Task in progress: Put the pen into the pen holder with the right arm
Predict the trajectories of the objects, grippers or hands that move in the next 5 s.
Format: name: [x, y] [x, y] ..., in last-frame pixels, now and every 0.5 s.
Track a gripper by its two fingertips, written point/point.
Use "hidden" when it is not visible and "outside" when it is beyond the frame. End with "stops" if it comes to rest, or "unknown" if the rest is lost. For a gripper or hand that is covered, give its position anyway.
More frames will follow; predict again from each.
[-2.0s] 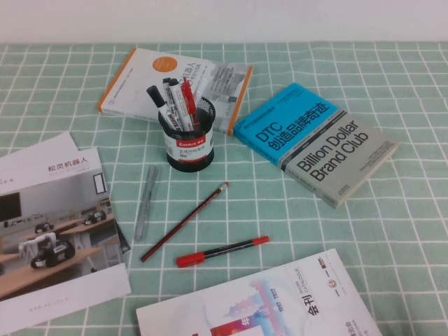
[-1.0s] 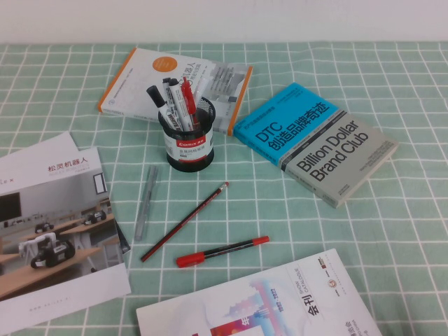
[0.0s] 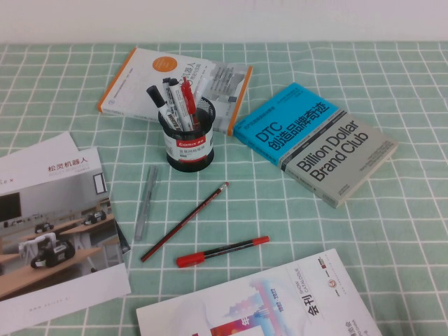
black pen with red cap: [223, 252] [223, 252] [223, 252] [223, 252] [223, 252] [223, 252] [223, 251] [226, 250] [228, 166] [227, 73] [205, 63]
robot's right gripper: outside outside outside [398, 206]/[398, 206] [275, 225]/[275, 225] [233, 251]/[230, 233] [236, 256]/[233, 242] [239, 255]/[238, 250] [213, 169]/[215, 163] [240, 84]/[245, 81] [192, 72]/[197, 70]

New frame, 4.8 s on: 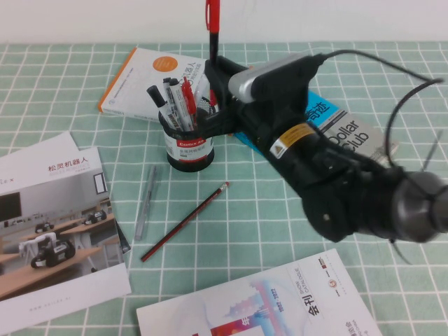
black pen with red cap: [214, 52] [193, 80] [182, 98] [182, 109] [181, 125] stops
robot's right gripper: [209, 66]/[214, 64] [177, 83]/[182, 81] [183, 108]/[187, 106] [175, 112]/[196, 104] [186, 88]/[192, 86] [262, 82]/[262, 82] [328, 188]/[328, 188] outside outside outside outside

